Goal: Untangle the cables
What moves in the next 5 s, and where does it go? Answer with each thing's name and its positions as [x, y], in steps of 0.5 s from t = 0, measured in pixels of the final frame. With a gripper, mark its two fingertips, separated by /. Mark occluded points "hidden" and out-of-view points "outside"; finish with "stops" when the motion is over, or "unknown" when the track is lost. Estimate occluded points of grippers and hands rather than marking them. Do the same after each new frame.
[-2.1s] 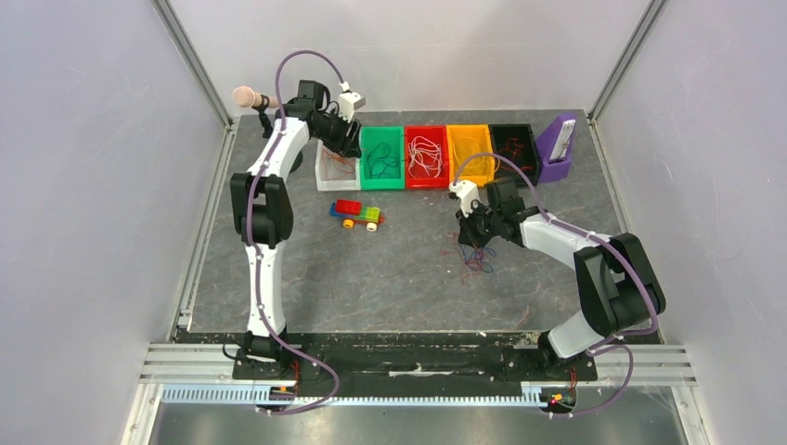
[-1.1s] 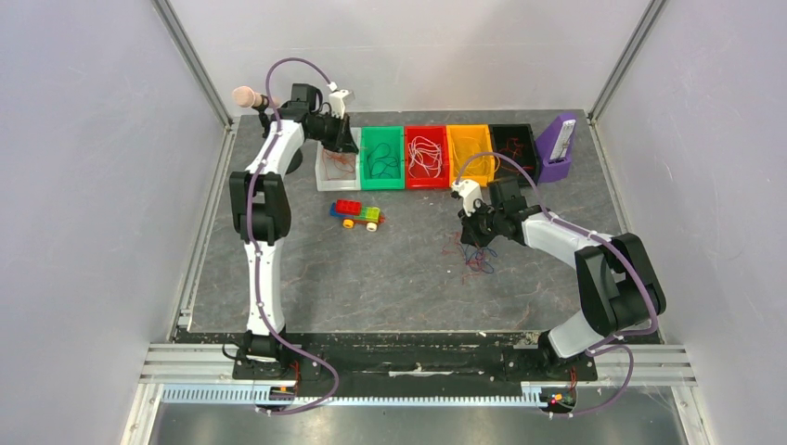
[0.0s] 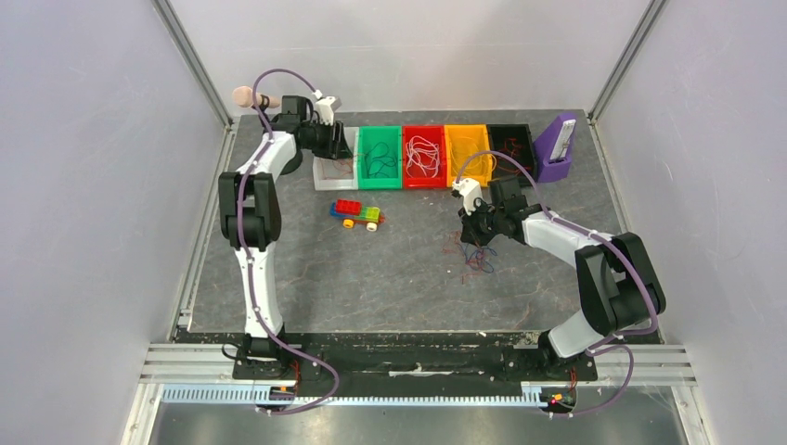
red cable: [470, 256] [470, 256] [470, 256] [470, 256] [470, 256] [469, 254] [454, 242] [449, 240] [452, 242] [448, 241] [417, 199]
blue cable: [480, 258] [480, 258] [480, 258] [480, 258] [480, 258] [478, 255] [463, 246] [458, 245] [460, 243] [469, 245] [482, 243]
robot's left gripper: [341, 154]/[351, 156] [337, 144]/[347, 148] [348, 147]/[357, 150] [355, 147]/[355, 147] [337, 143]/[337, 143] [346, 147]/[354, 149] [351, 130]/[366, 142] [414, 226]/[426, 225] [434, 234]/[436, 233] [401, 223]/[401, 223] [377, 168]/[377, 168]
robot's right gripper: [462, 239]/[462, 238] [462, 239]/[462, 239] [462, 240]/[462, 240] [462, 240]/[462, 240] [462, 240]/[462, 240] [461, 238]/[462, 238] [448, 228]/[448, 228] [444, 226]/[445, 226] [445, 225]/[446, 224] [472, 230]/[472, 230] [490, 246]/[490, 246]

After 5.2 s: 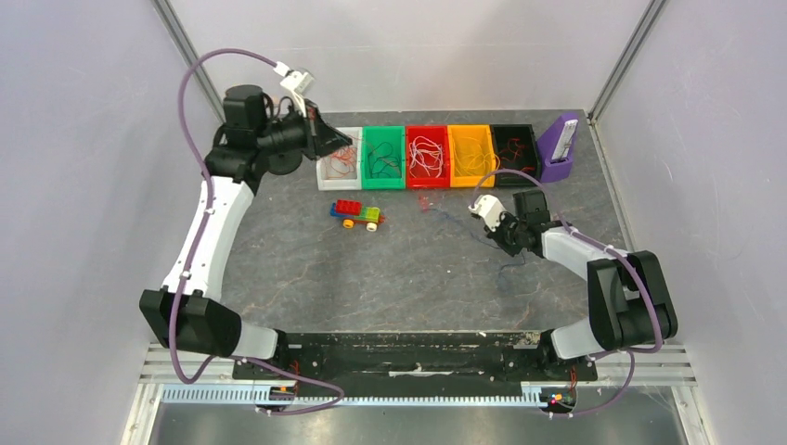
red cable: [403, 179] [363, 130] [389, 129] [414, 128] [417, 121] [398, 110] [424, 132] [468, 150] [495, 148] [518, 127] [531, 107]
blue cable: [488, 242] [488, 233] [489, 247] [490, 260] stops
robot's left gripper: [351, 140]/[351, 140] [326, 99]/[326, 99] [361, 110]/[361, 110] [396, 122]/[396, 122] [406, 115]/[406, 115] [369, 80]/[369, 80] [370, 94]/[370, 94] [444, 169]/[444, 169] [445, 169]/[445, 169] [497, 132]/[511, 139] [435, 119]/[450, 125]
robot's right gripper: [500, 243]/[501, 243] [509, 242]/[510, 242] [481, 229]/[495, 206] [436, 197]/[450, 169] [427, 173]/[428, 172] [457, 182]/[458, 182] [485, 187]/[485, 187] [471, 148]/[471, 147] [493, 139]/[493, 139] [546, 108]/[547, 108] [569, 79]/[570, 79]

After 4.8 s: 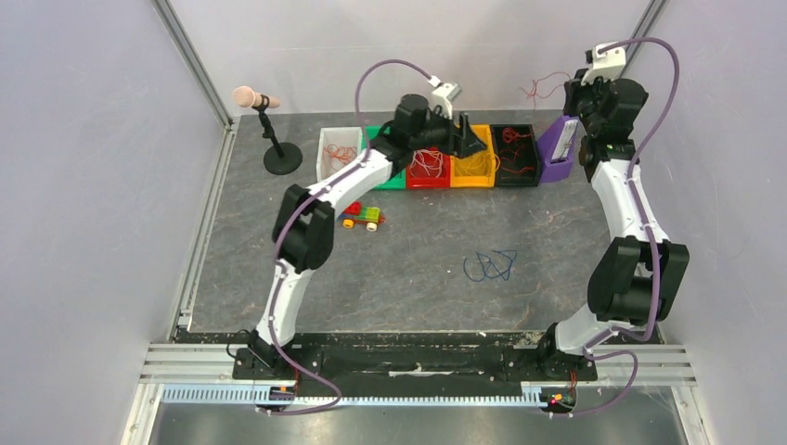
red cable: [530, 106] [531, 108] [514, 152] stops
blue cable: [491, 264] [491, 264] [491, 264] [491, 264] [491, 264] [491, 264] [490, 264] [488, 264] [455, 258] [421, 243] [397, 193]
robot's left gripper: [471, 139]/[485, 145] [405, 113]/[420, 121] [372, 128]/[389, 132] [364, 123]/[381, 127] [364, 124]/[381, 129] [354, 142]/[372, 152] [353, 164]/[371, 173] [350, 170]/[369, 179] [403, 211]/[407, 235] [425, 244]/[425, 245] [400, 191]/[400, 191]
robot's right gripper: [567, 82]/[568, 82] [565, 88]/[566, 88] [531, 133]/[532, 132] [519, 157]/[519, 157] [515, 127]/[534, 119] [496, 226]/[515, 201] [485, 261]/[509, 240] [489, 255]/[490, 255] [444, 226]/[444, 226] [428, 237]/[428, 236] [444, 211]/[457, 175]

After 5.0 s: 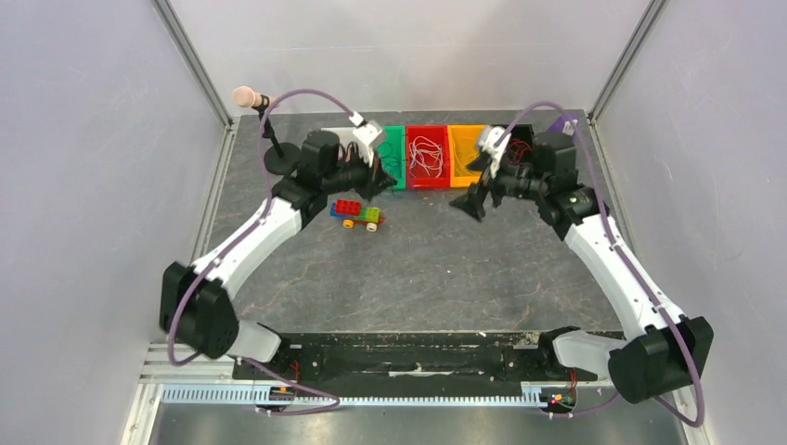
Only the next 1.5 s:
blue cable: [395, 188] [388, 166] [385, 160] [384, 157]
robot's left gripper: [398, 182]/[398, 182] [382, 144]/[382, 144] [381, 157]/[390, 160] [365, 93]/[390, 102]
robot's right gripper: [449, 202]/[465, 168] [472, 178]/[498, 156] [477, 180]/[504, 159] [483, 172]/[511, 152]

